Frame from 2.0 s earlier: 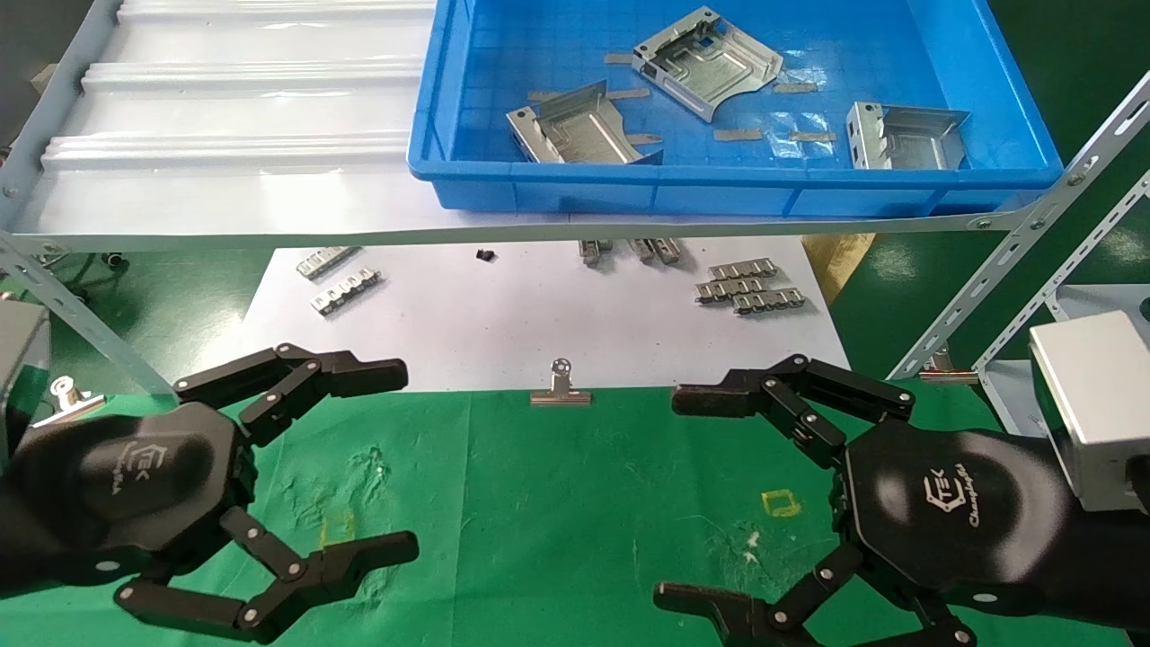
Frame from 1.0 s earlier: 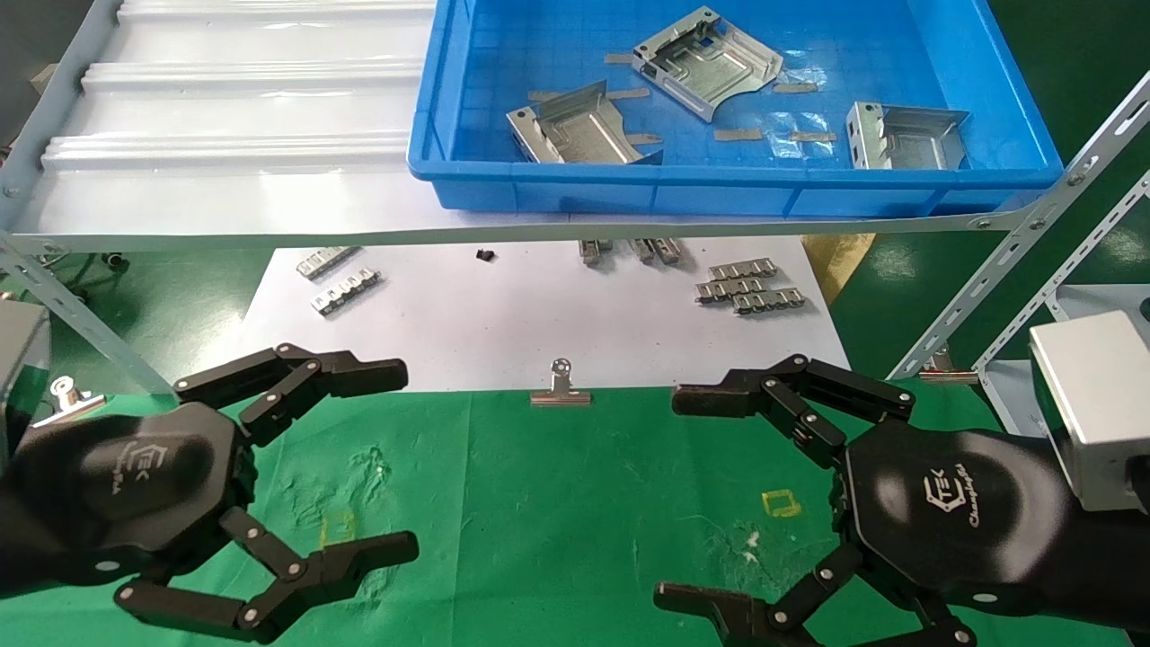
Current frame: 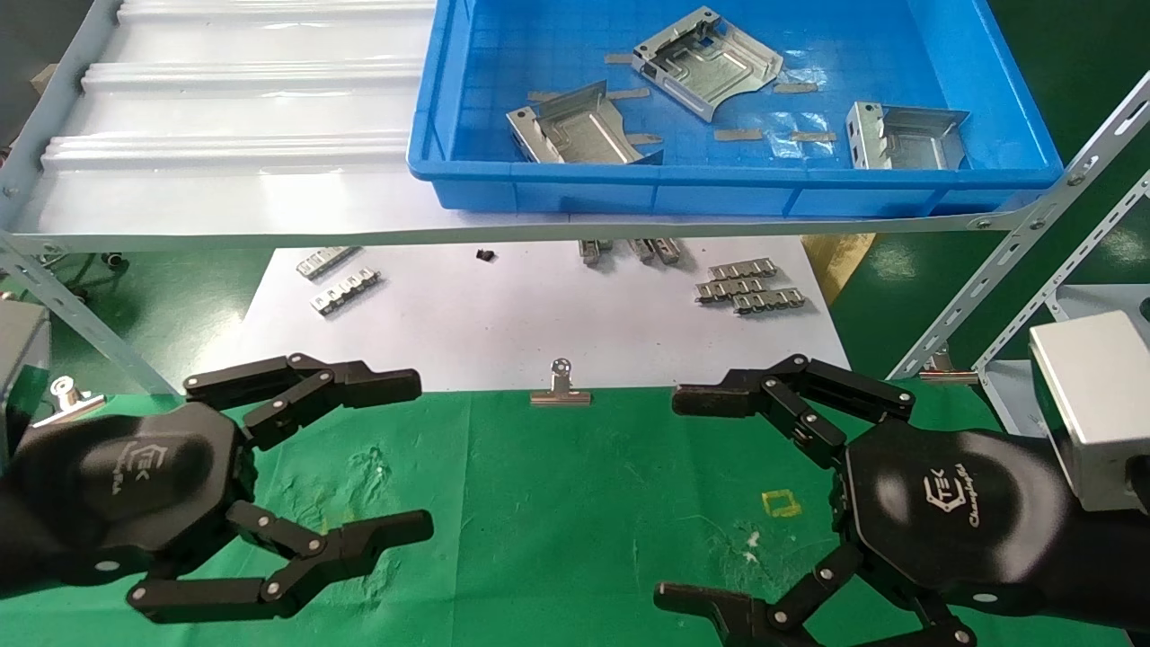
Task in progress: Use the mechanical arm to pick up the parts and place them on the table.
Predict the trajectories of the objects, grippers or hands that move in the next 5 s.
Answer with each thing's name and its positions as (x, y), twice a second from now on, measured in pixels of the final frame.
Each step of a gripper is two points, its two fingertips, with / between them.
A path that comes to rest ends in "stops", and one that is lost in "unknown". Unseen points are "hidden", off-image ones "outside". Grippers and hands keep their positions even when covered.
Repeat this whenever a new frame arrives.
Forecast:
robot's left gripper: (367, 500)/(360, 391) (380, 470)/(375, 411) (384, 446)/(382, 431) (384, 441)/(383, 435) (384, 441)/(383, 435) (384, 442)/(383, 435) (384, 443)/(383, 434) (378, 477)/(373, 406) (365, 504)/(358, 389) (359, 513)/(352, 384) (359, 514)/(351, 384)
robot's right gripper: (661, 618)/(670, 454) (661, 618)/(670, 454) (661, 618)/(670, 454) (646, 539)/(663, 389) (612, 153)/(668, 75) (617, 114)/(674, 64) (625, 118)/(678, 77) (632, 114)/(667, 88) (635, 81)/(646, 71) (630, 56)/(633, 52) (658, 50)/(660, 46)

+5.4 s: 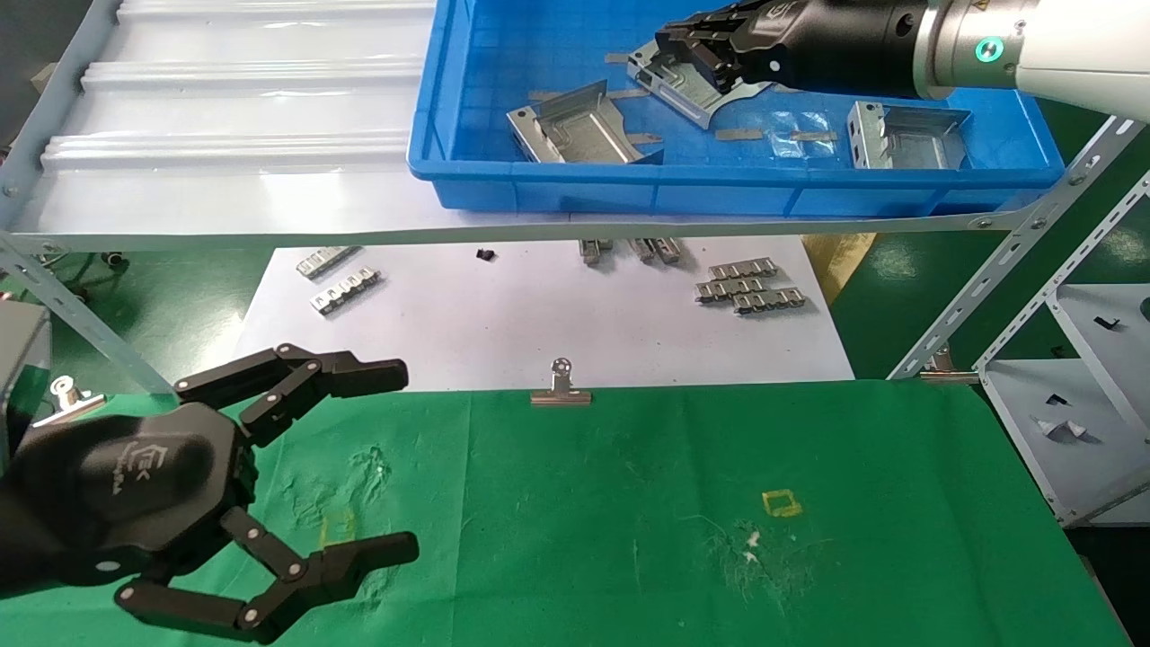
silver stamped metal bracket: (701, 70) (701, 70) (701, 70) (701, 70) (701, 70) (705, 60) hidden hidden (745, 241) (789, 437) (795, 473)
robot's right gripper: (660, 57)/(664, 53) (673, 54)/(692, 36) (655, 96)/(695, 56) (645, 113)/(689, 73) (643, 110)/(670, 87) (648, 109)/(656, 101) (626, 47)/(628, 44) (645, 141)/(646, 137) (741, 336)/(741, 330) (790, 526)/(789, 522) (801, 548)/(800, 544)

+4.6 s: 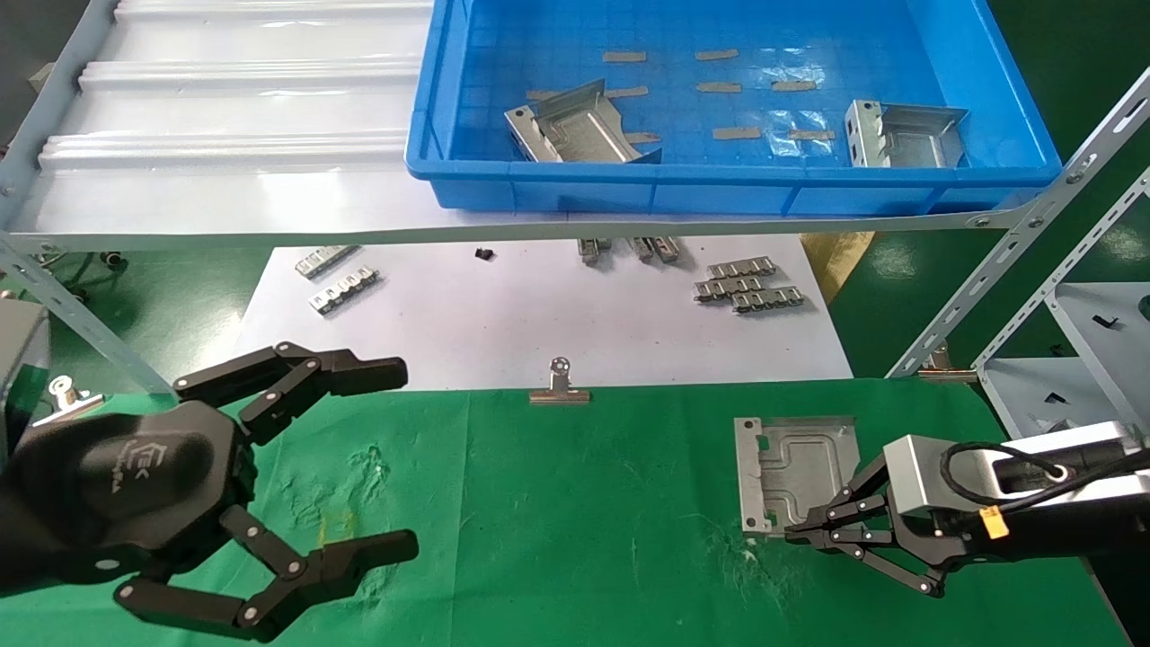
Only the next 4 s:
robot's right gripper: (795, 542)/(794, 537) (801, 547)/(801, 542) (810, 539)/(809, 534) (766, 498)/(765, 472) (733, 479)/(736, 417) (708, 494)/(715, 409) (678, 500)/(691, 403) (665, 519)/(679, 406) (662, 567)/(674, 428)

